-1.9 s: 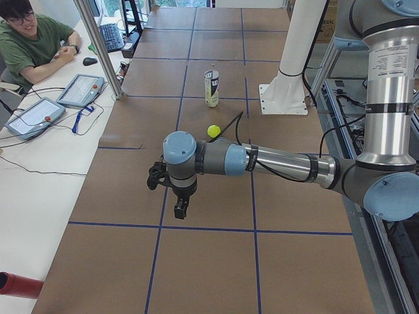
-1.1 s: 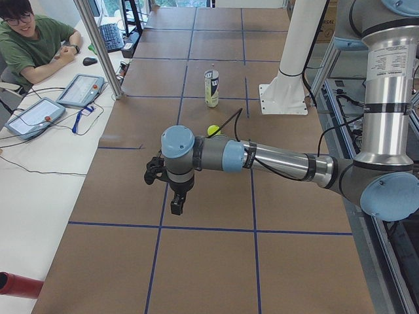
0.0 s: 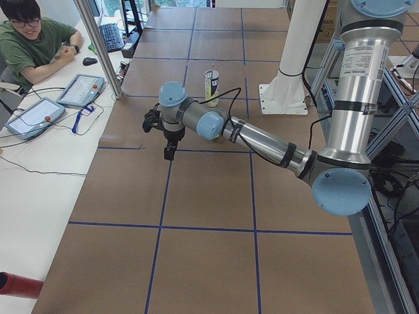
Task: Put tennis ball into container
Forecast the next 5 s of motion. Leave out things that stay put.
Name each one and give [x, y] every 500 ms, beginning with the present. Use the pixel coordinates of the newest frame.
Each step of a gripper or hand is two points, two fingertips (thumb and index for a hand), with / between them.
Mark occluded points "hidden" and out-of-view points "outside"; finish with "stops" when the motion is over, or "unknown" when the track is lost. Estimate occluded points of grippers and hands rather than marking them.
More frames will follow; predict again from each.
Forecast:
yellow tennis ball: [214, 132] [214, 132] [214, 132] [214, 132] [214, 132] [214, 132] [214, 128] [212, 114] [211, 99] [210, 84] [209, 69]
robot's left gripper: [172, 159]/[179, 141] [185, 135]/[189, 121] [203, 130]/[204, 116] [212, 131]/[211, 118] [214, 136]/[213, 124] [216, 139]/[215, 127] [216, 137]/[216, 128] [215, 127]/[215, 118] [214, 102]/[213, 93] [219, 82]/[217, 73] [213, 73]/[210, 65]

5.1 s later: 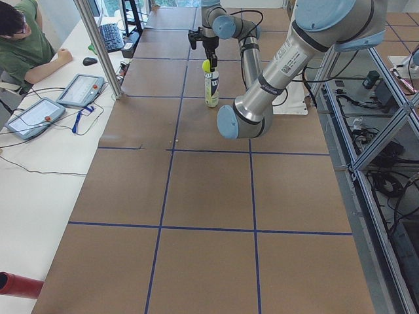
yellow tennis ball: [209, 66] [210, 70] [211, 73] [211, 76] hidden hidden hidden [211, 77] stops
human hand on the left: [61, 50]/[65, 50] [61, 50]/[66, 51] [62, 51]/[67, 51] [46, 29]/[50, 27] [38, 21]/[42, 18] [35, 21]/[41, 18] [33, 21]/[41, 18] [35, 24]/[42, 17] [29, 25]/[33, 16] [21, 26]/[23, 15] [14, 27]/[13, 14]
human hand on the right: outside outside [47, 54]/[48, 61] outside outside outside [44, 19]/[45, 16] outside outside outside outside
robot's left gripper: [213, 72]/[210, 65] [214, 73]/[211, 65] [214, 73]/[211, 64] [214, 73]/[211, 62] [208, 83]/[209, 71] [187, 105]/[192, 92] [168, 143]/[174, 128] [174, 202]/[181, 182] [194, 225]/[199, 203] [197, 233]/[200, 208] [199, 234]/[202, 210]

